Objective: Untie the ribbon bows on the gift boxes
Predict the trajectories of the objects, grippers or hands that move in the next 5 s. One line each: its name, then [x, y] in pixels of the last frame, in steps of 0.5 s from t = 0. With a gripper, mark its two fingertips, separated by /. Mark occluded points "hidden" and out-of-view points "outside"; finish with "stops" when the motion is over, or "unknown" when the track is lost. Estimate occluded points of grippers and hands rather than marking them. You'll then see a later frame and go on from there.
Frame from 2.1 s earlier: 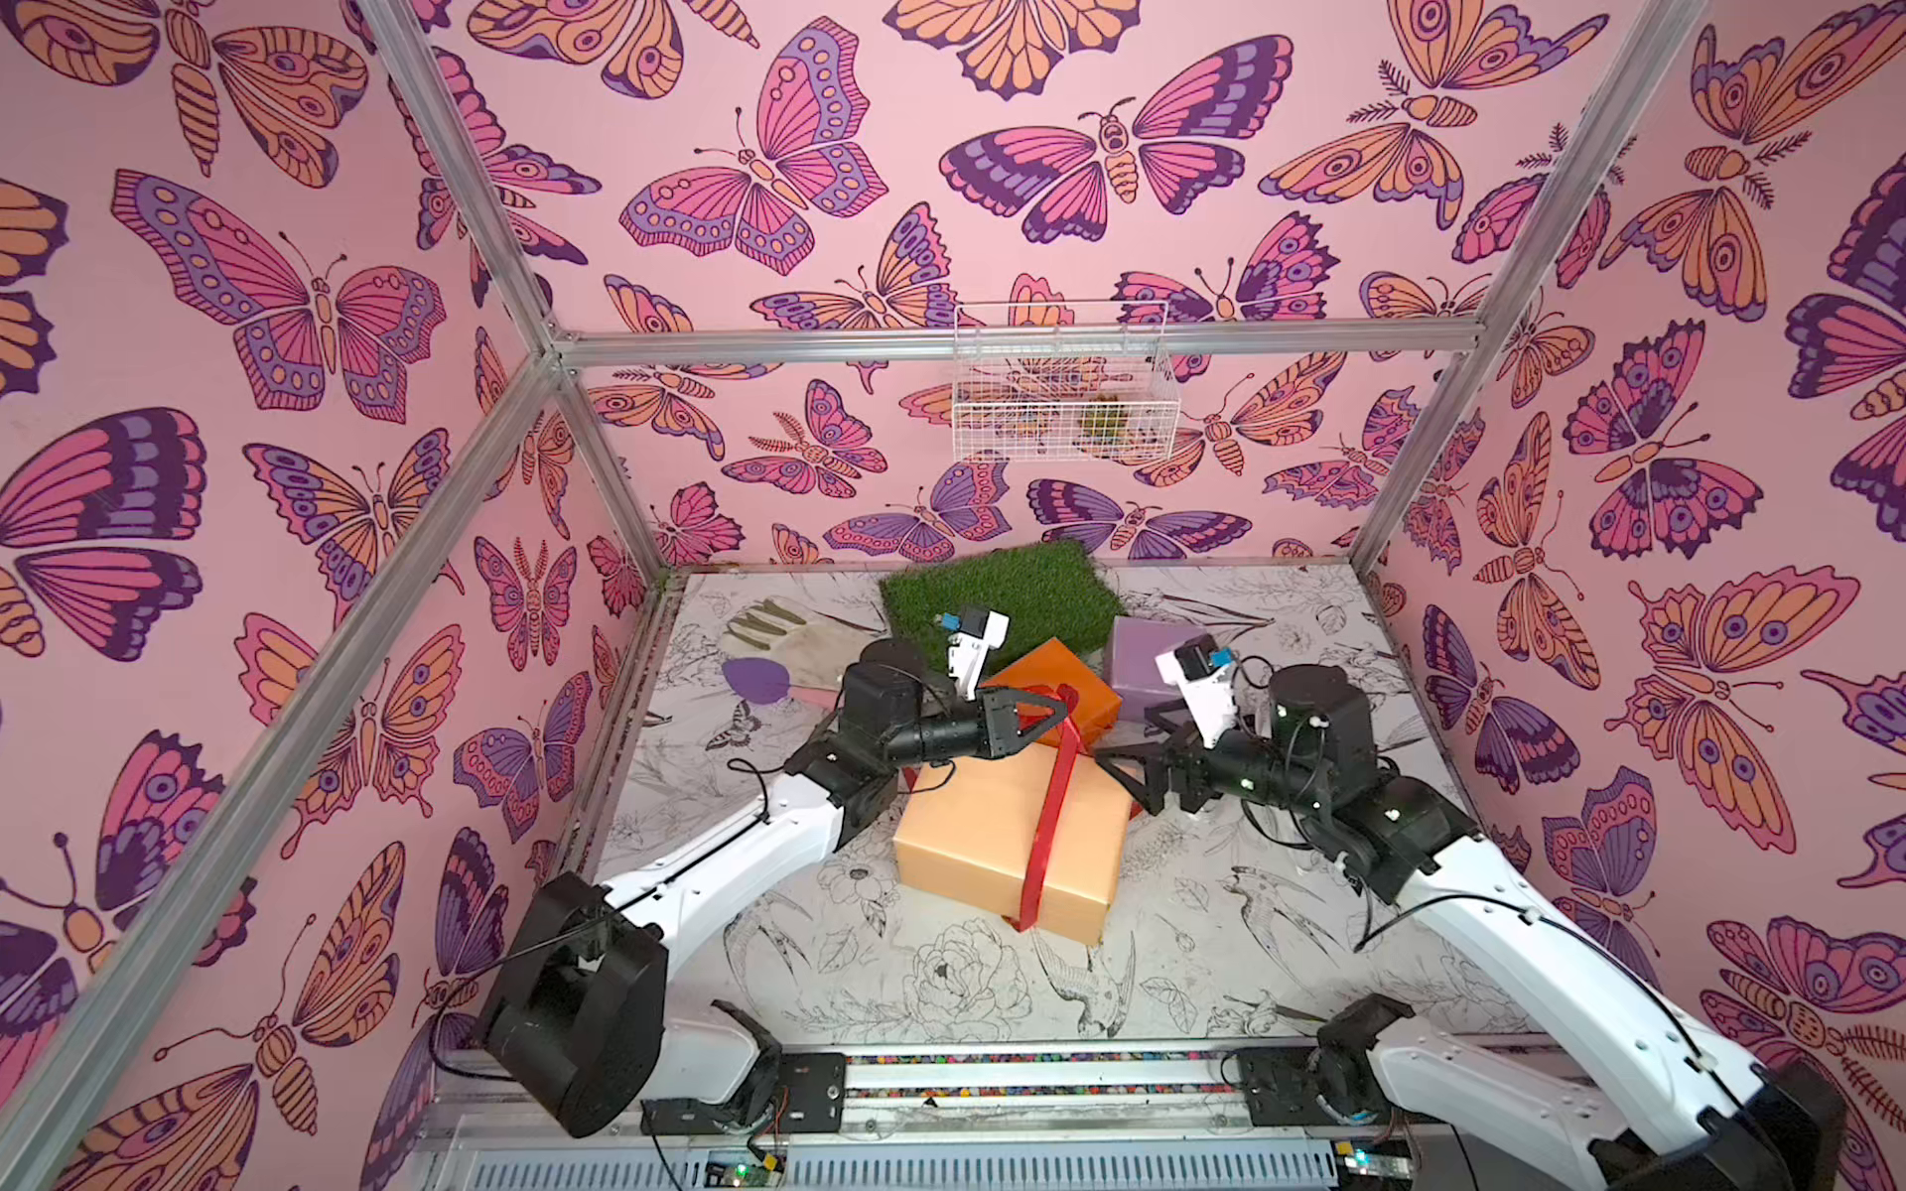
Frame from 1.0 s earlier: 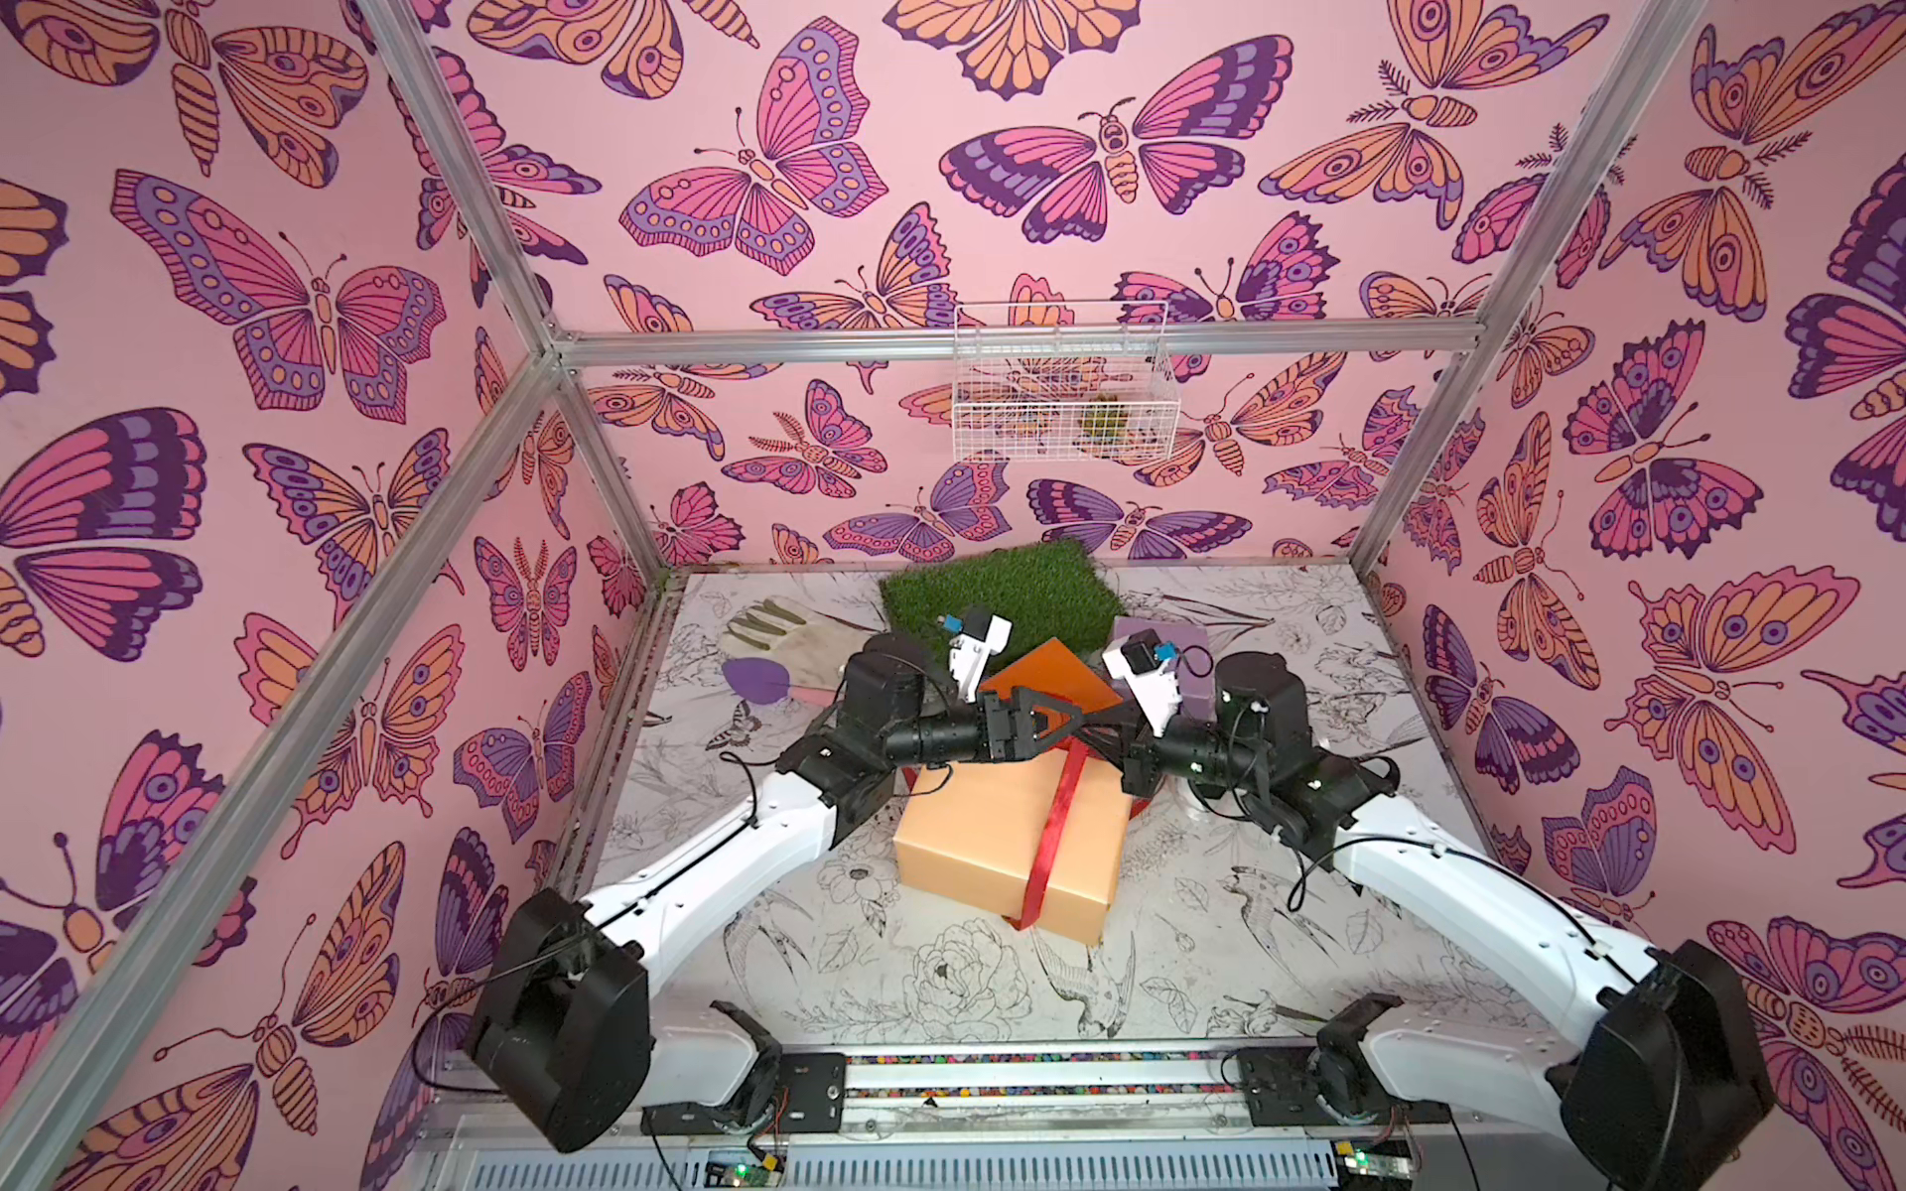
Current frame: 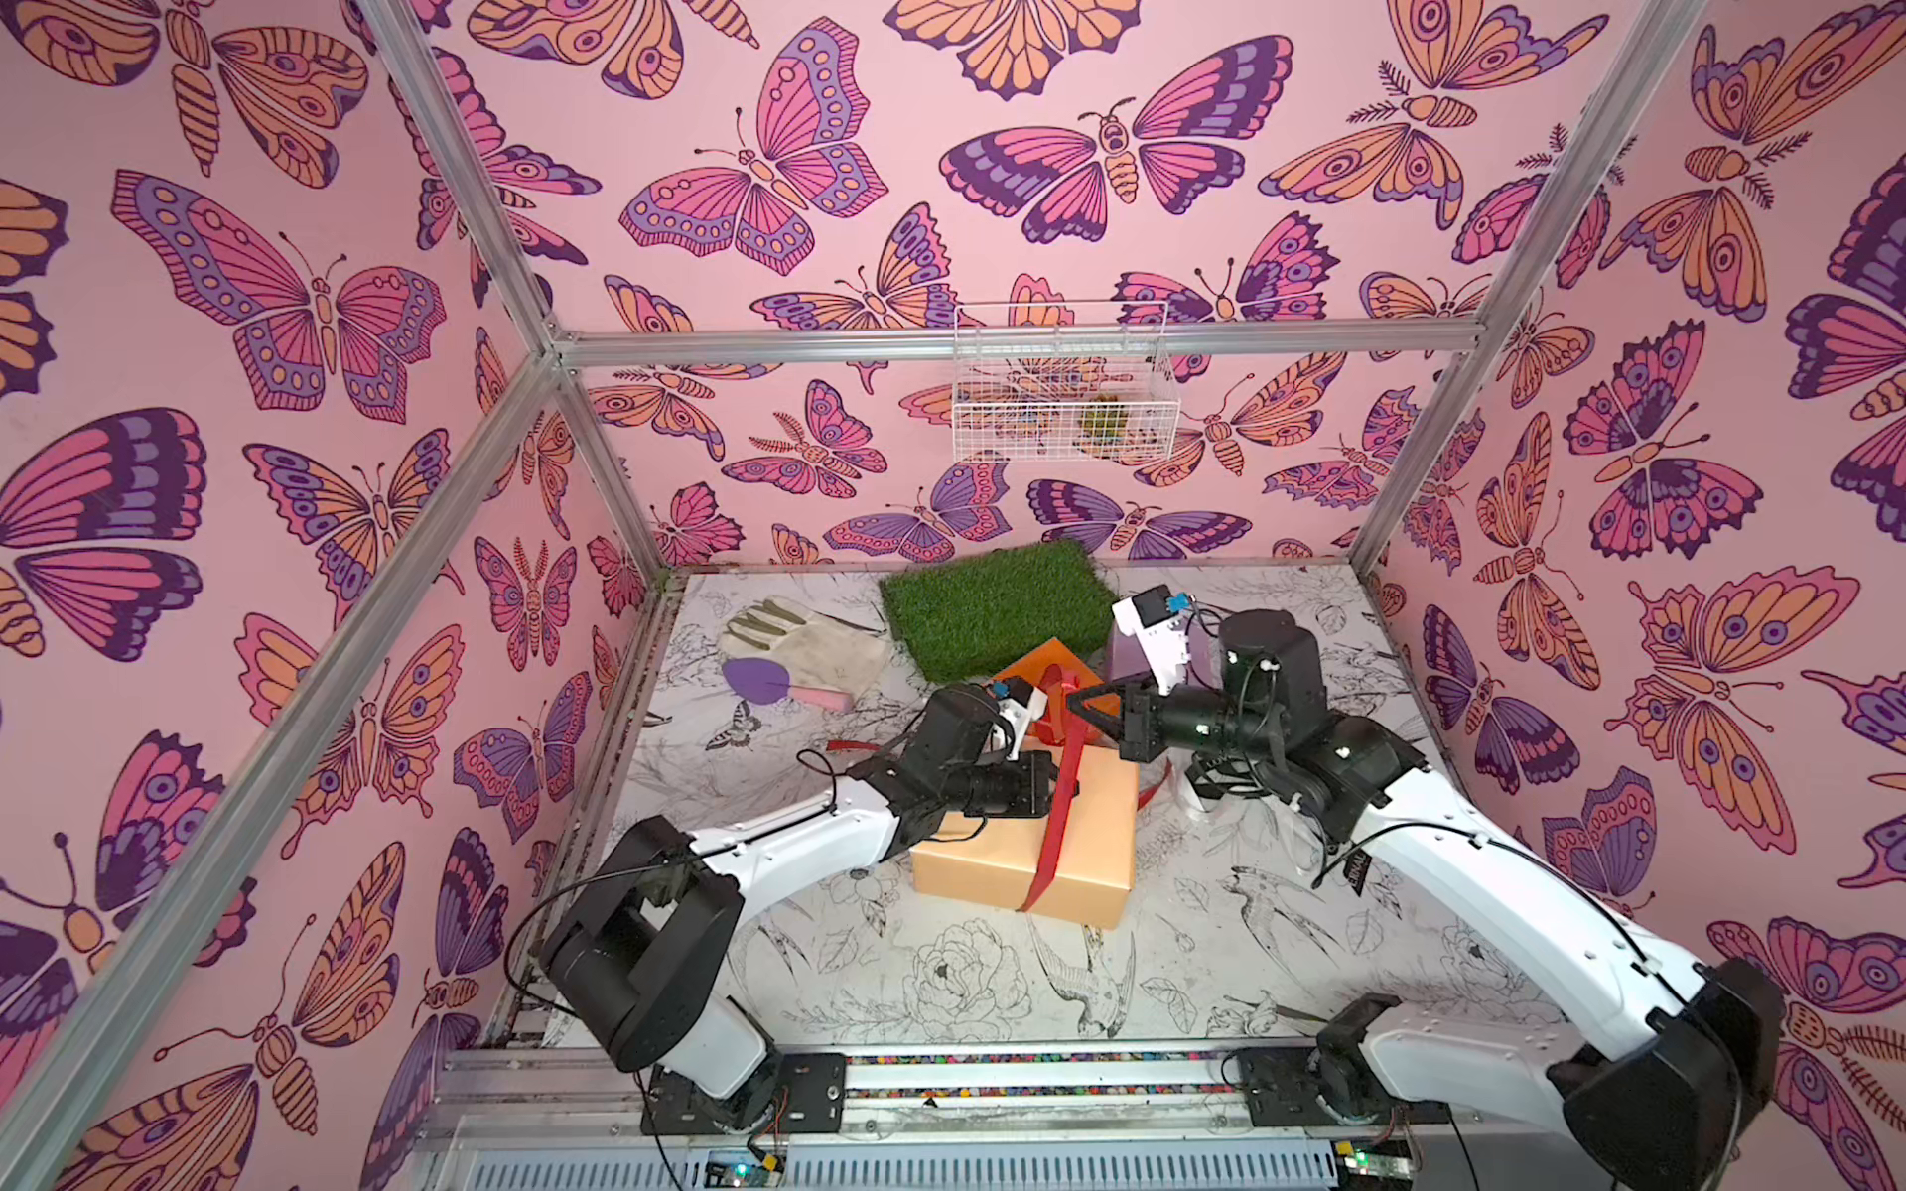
red ribbon: [1060, 771] [1086, 738] [1098, 738] [1115, 757] [1119, 756] [1114, 712] [1132, 649] [1224, 587] [1177, 690] [1162, 718] [1168, 711]
large peach gift box: [1028, 822] [1042, 818] [1057, 816] [1057, 816] [1055, 816] [1060, 816] [1063, 807] [1045, 807] [1024, 805] stops
left gripper: [1057, 765]/[1057, 795] [1080, 767]/[1077, 788] [1092, 762]/[1089, 782] [1083, 780]/[1080, 792] [1078, 778]/[1075, 789] [1096, 783]/[1093, 792] [1093, 780]/[1090, 792] [1075, 780]/[1072, 792] [1087, 766]/[1081, 780] [1168, 743]/[1160, 758] [1186, 722]/[1182, 733]
right gripper: [1066, 697]/[1069, 706] [1094, 624]/[1097, 636] [1102, 621]/[1105, 632] [1121, 648]/[1124, 657] [1126, 633]/[1129, 645] [1129, 604]/[1132, 616] [1164, 527]/[1167, 539] [1334, 456]/[1334, 470] [1231, 535]/[1231, 548] [1201, 561]/[1203, 573] [1237, 567]/[1238, 579]

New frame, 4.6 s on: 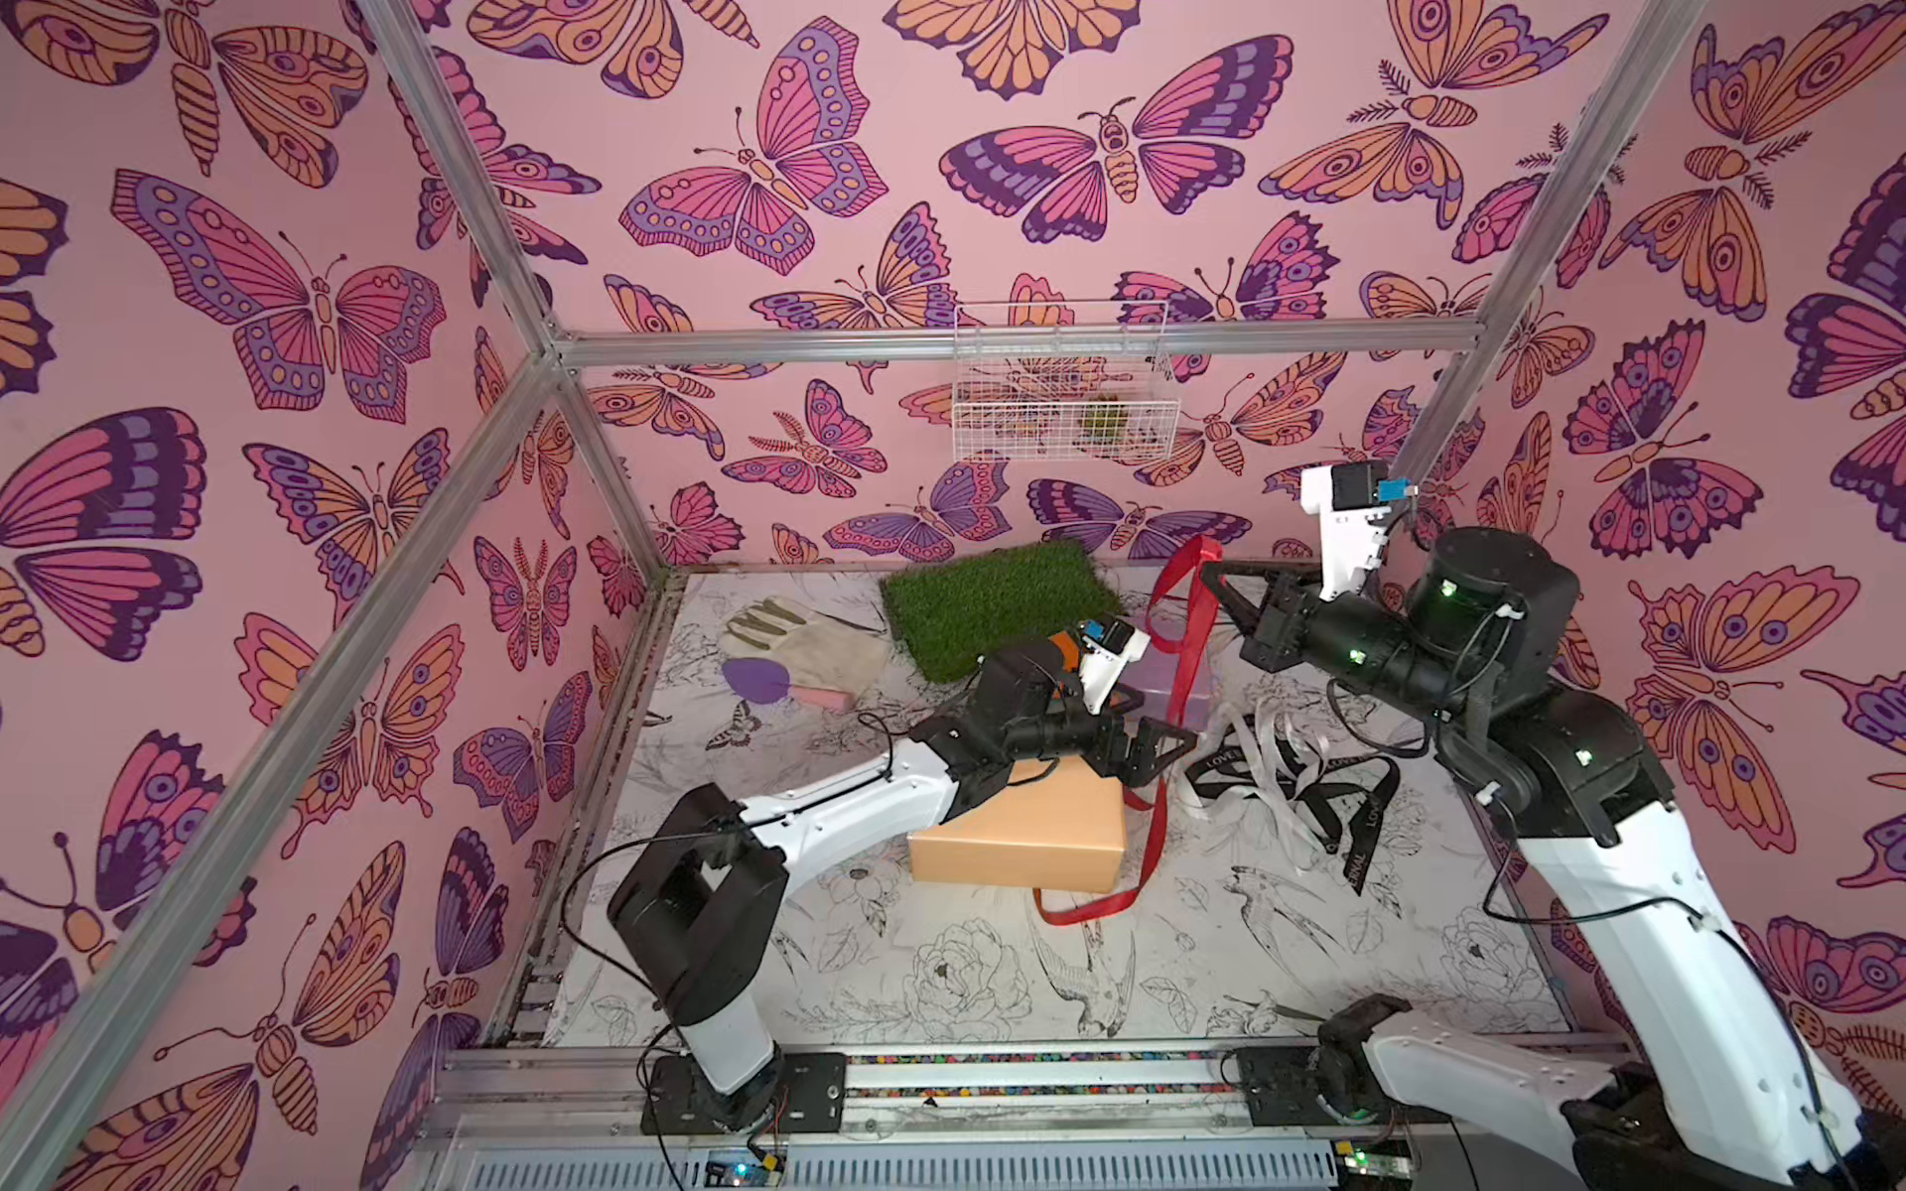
red ribbon: [1162, 718] [1170, 709] [1155, 774] [1143, 787] [1134, 796] [1132, 803] [1137, 800] [1173, 772] [1263, 742] [1323, 765] [1266, 847]
large peach gift box: [1019, 804] [1019, 804] [1016, 801] [1016, 804] [1016, 804] [1016, 803] [1016, 797] [1015, 784] [1013, 778] [995, 777] [985, 777]
left gripper: [1197, 735]/[1188, 750] [1182, 718]/[1179, 727] [1176, 709]/[1173, 721] [1182, 713]/[1179, 725] [1176, 721]/[1173, 733] [1172, 732]/[1169, 748] [1156, 739]/[1153, 761] [1124, 740]/[1122, 763] [1118, 736]/[1118, 755] [1088, 727]/[1084, 747] [996, 718]/[991, 752]
right gripper: [1200, 563]/[1203, 575] [1251, 569]/[1251, 581] [1301, 735]/[1304, 750] [1197, 759]/[1185, 787] [1117, 790]/[1123, 807] [1100, 793]/[1106, 806] [1147, 761]/[1153, 775] [1214, 717]/[1217, 729] [1331, 658]/[1335, 672] [1389, 635]/[1398, 650] [1238, 737]/[1246, 773]

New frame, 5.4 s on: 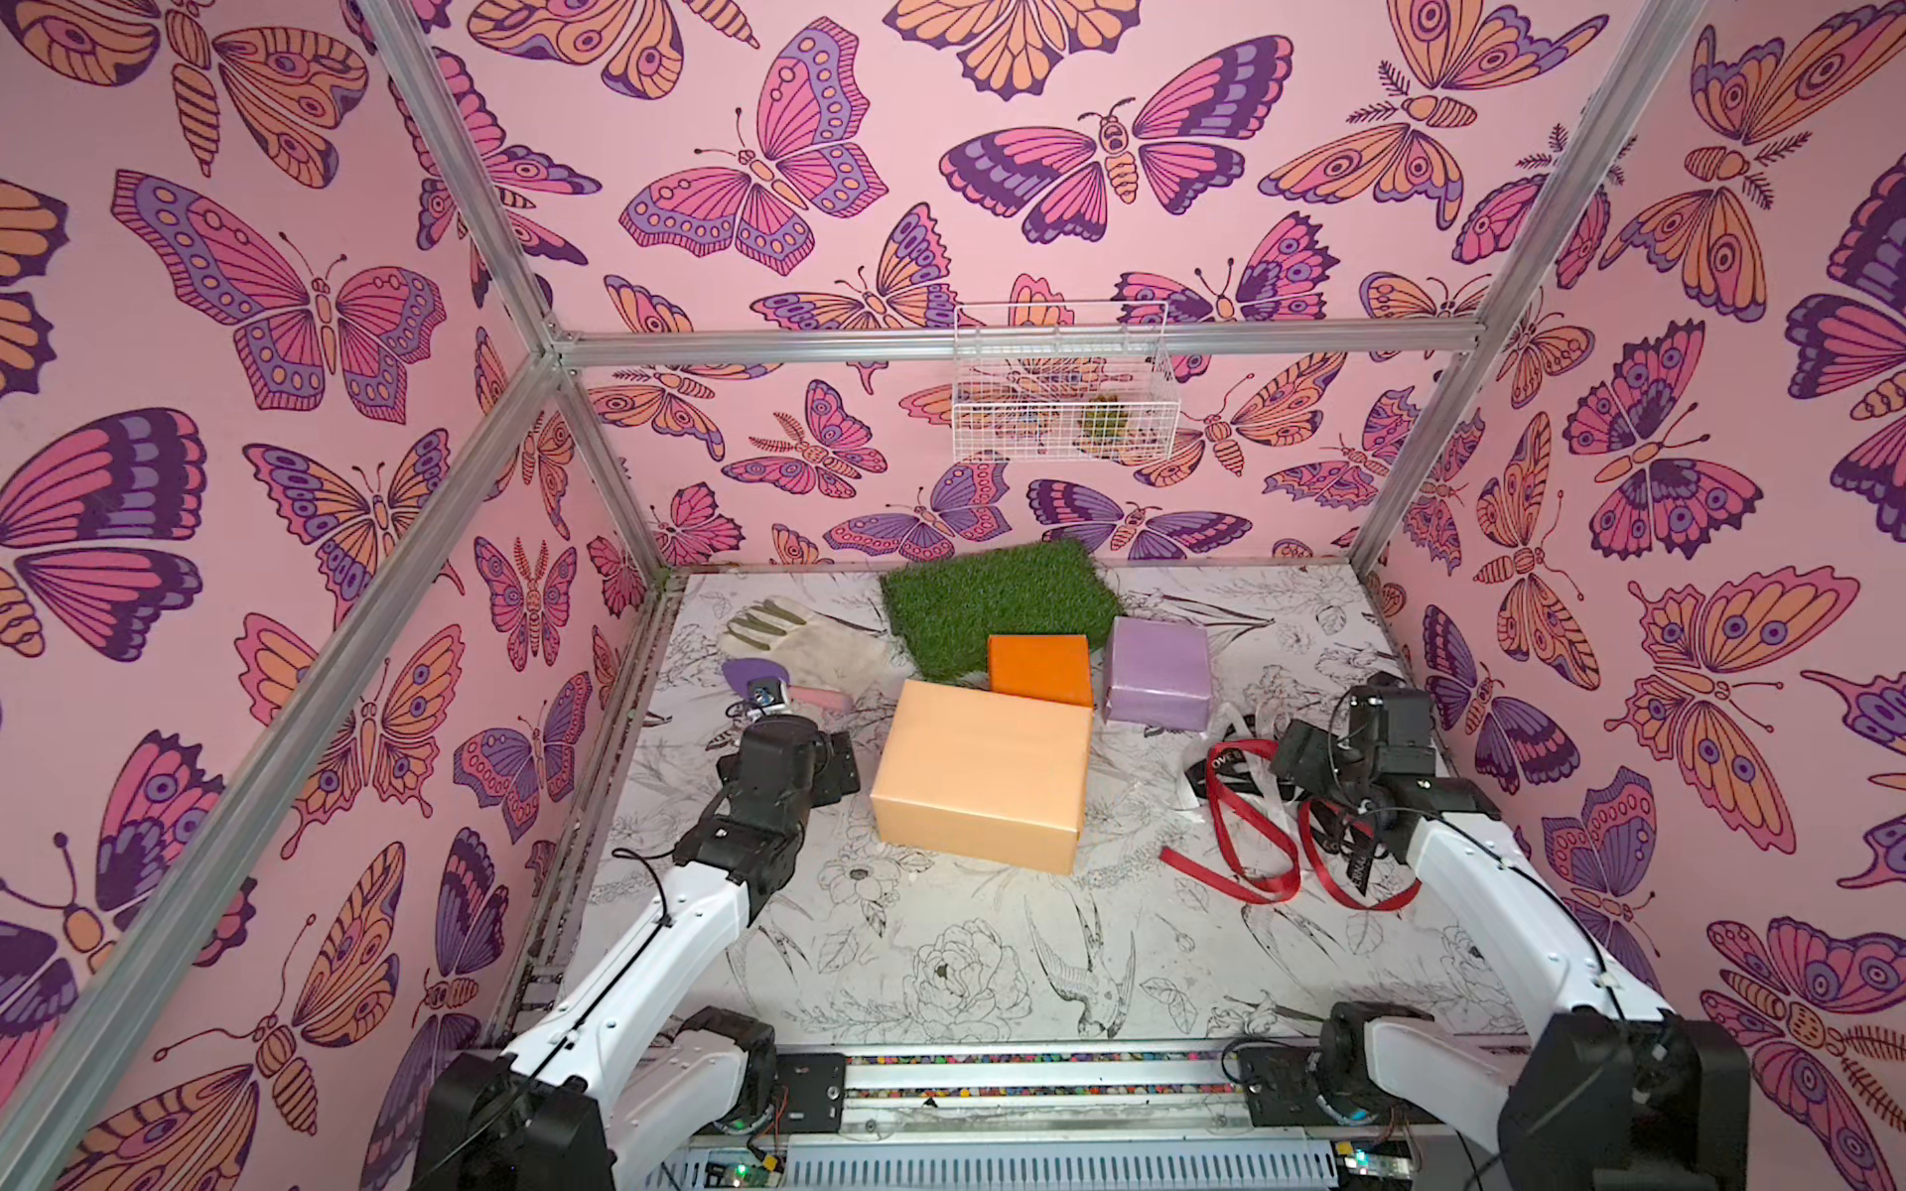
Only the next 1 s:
left gripper: [846, 732]/[858, 780] [736, 774]/[825, 771] [727, 750]/[819, 744]
right gripper: [1281, 741]/[1287, 780] [1301, 747]/[1376, 744] [1281, 750]/[1370, 753]

